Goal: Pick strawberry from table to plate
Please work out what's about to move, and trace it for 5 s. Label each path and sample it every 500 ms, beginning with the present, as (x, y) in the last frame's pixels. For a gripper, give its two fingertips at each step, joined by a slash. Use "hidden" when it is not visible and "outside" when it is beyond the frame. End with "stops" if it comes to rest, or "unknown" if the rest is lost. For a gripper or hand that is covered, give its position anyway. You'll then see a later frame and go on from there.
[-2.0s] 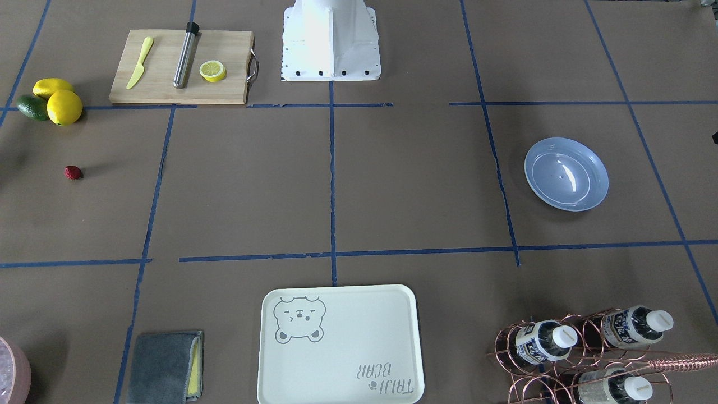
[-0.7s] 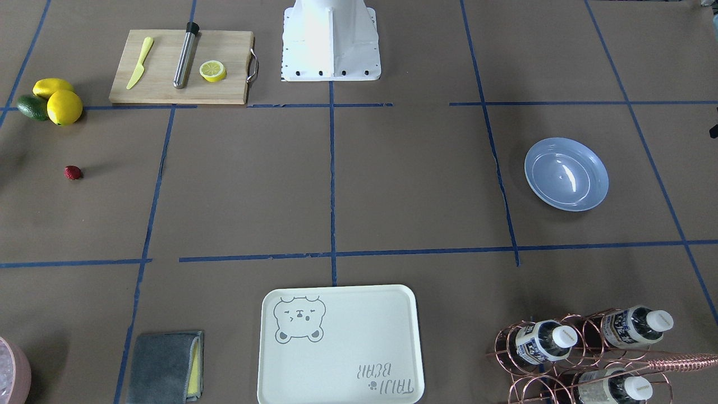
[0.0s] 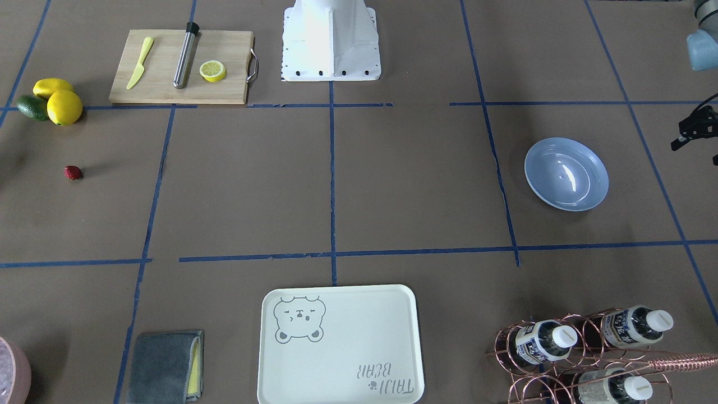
blue plate: (567, 174) (567, 174) (567, 174) (550, 173) (532, 172) (427, 165) (343, 161) (338, 166) stops
robot's left gripper: (713, 162)/(674, 148) (638, 178)/(605, 169) (621, 183)/(590, 175) (602, 183)/(597, 181) (572, 176)/(570, 175) (464, 170)/(462, 170) (375, 157)/(374, 157) (372, 163)/(370, 163) (379, 161)/(361, 160) (380, 154)/(354, 151) (381, 154)/(353, 150)
robot's right gripper: outside outside outside outside outside outside outside outside outside (46, 160)/(4, 165) (79, 174)/(41, 179)

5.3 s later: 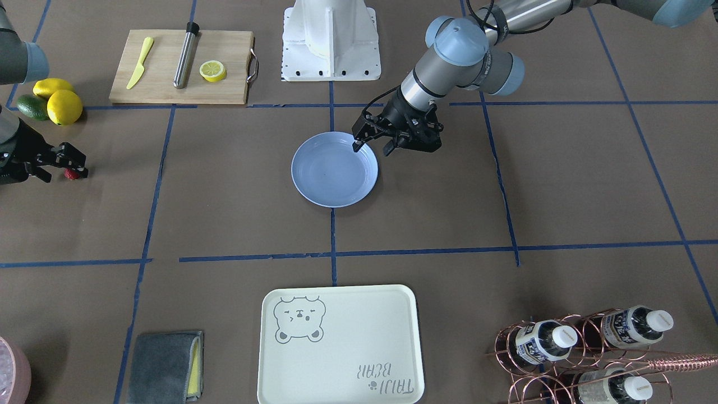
red strawberry: (73, 173) (73, 173) (73, 173) (142, 175) (209, 176) (268, 171) (328, 166) stops
robot's left gripper: (381, 154)/(354, 150) (382, 154)/(354, 150) (381, 152)/(352, 147) (381, 149)/(352, 144) (400, 147)/(370, 142) (446, 155)/(414, 149) (455, 156)/(422, 150) (455, 157)/(422, 151) (459, 158)/(426, 153) (506, 162)/(471, 151) (626, 164)/(585, 148)
robot's right gripper: (83, 178)/(48, 183) (83, 180)/(60, 183) (79, 180)/(66, 182) (112, 180)/(99, 181) (236, 180)/(224, 179) (319, 175)/(307, 172) (337, 173)/(325, 170) (339, 172)/(325, 168) (345, 171)/(313, 161) (230, 150)/(195, 142) (48, 142)/(5, 143)

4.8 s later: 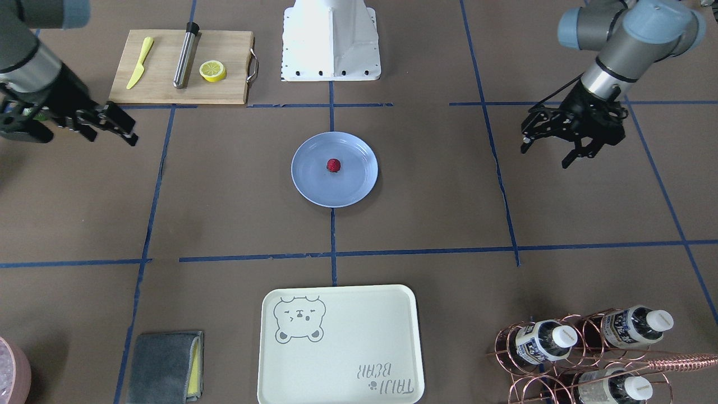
robot's left gripper: (561, 166)/(523, 152) (697, 155)/(651, 139) outside/(710, 116) outside outside outside outside outside outside stops
robot's right gripper: (138, 146)/(99, 142) outside outside outside outside outside outside outside stops

